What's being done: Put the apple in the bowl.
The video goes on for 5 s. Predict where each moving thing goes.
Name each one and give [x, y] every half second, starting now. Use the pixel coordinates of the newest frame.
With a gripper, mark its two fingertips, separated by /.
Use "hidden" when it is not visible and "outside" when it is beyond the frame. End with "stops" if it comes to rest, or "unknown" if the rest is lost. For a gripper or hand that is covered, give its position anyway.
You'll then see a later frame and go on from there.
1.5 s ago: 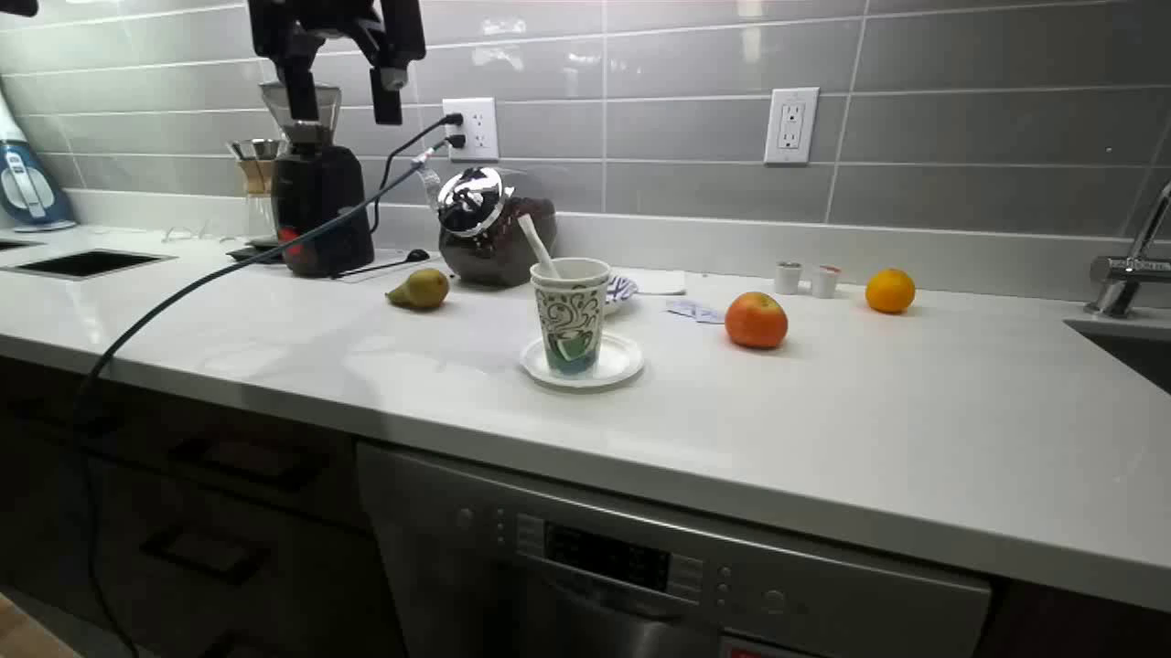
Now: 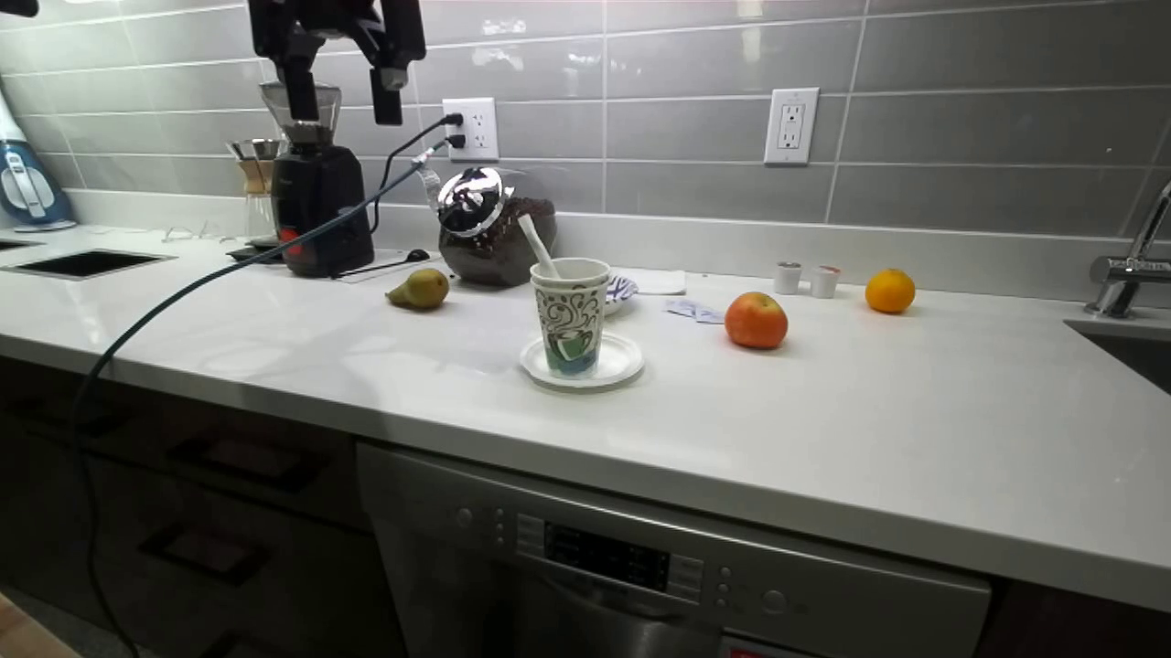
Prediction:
gripper: [388, 123]/[311, 120] [388, 123]/[311, 120] [388, 123]/[311, 120] [402, 121]/[327, 116] [507, 103]/[440, 92] [646, 113]/[580, 99] [746, 166]/[677, 150] [773, 254]/[711, 232] [782, 282]/[721, 258] [761, 288]/[704, 263] [778, 300]/[722, 276]

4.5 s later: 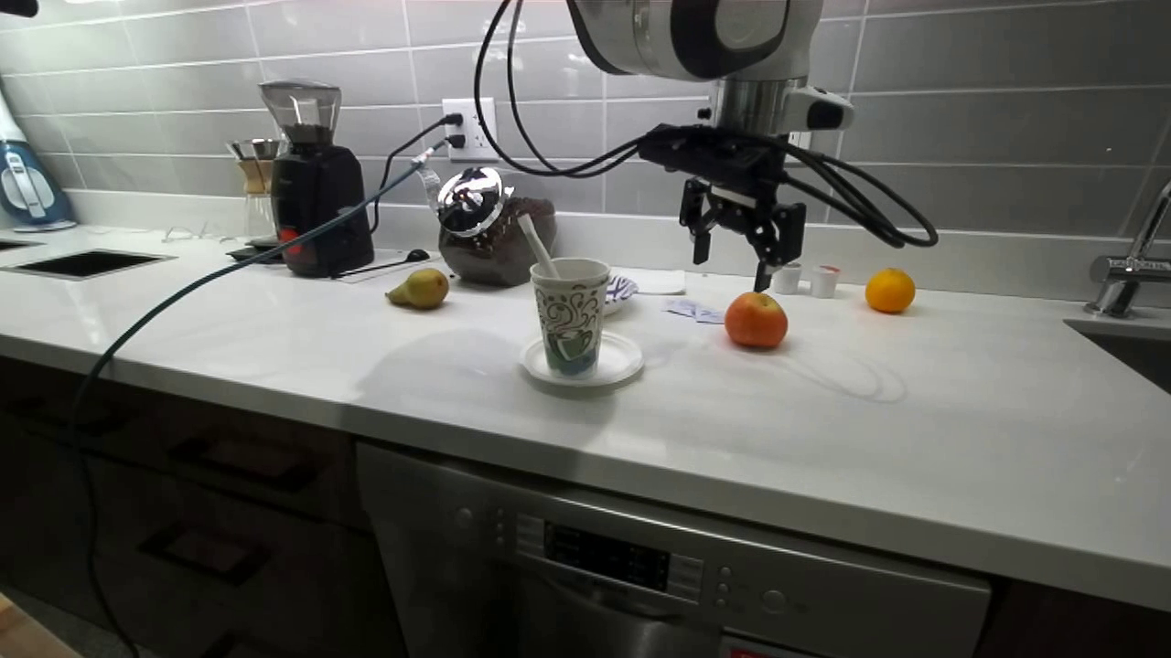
red apple: [756, 322] [756, 322] [756, 322] [756, 322] [747, 313] [673, 271] [582, 263] [580, 264] [578, 265] [581, 270] [584, 275]
gripper: [760, 288]/[703, 264] [780, 301]/[723, 277] [798, 322]/[741, 296] [785, 339]/[731, 311] [779, 334]/[730, 309] [697, 284]/[649, 263] [598, 281]/[550, 262] [592, 275]/[543, 261] [604, 273]/[554, 262] [609, 284]/[560, 274] [609, 285]/[557, 274]

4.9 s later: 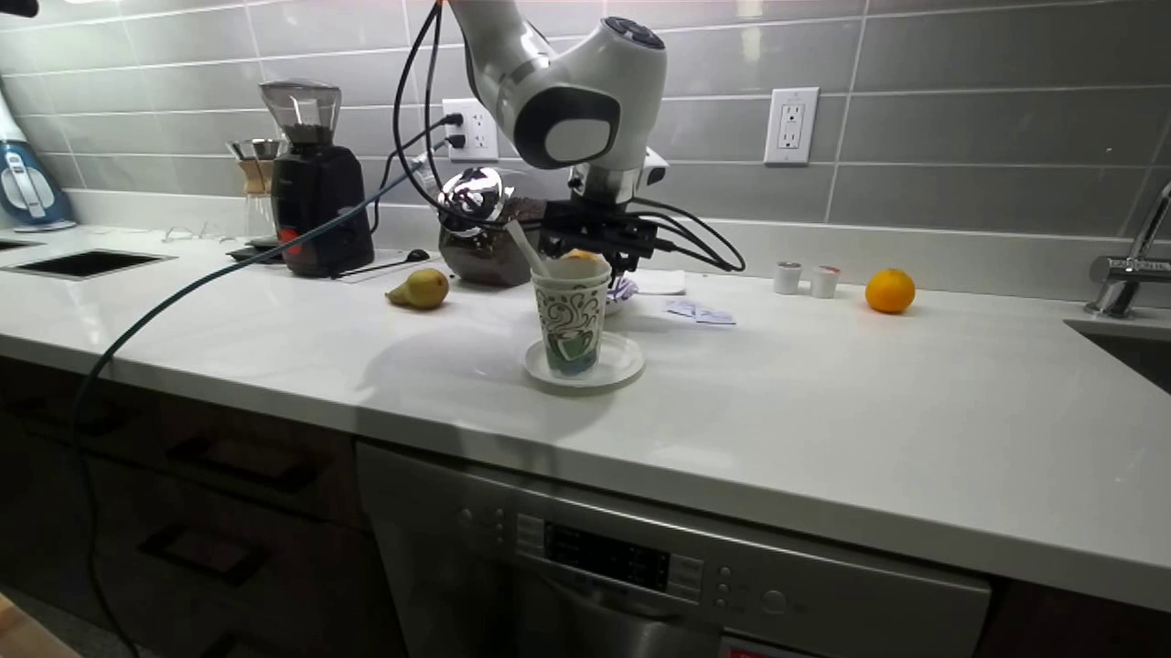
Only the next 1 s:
gripper: [607, 285]/[558, 275] [613, 262]/[559, 251] [645, 194]/[587, 183]

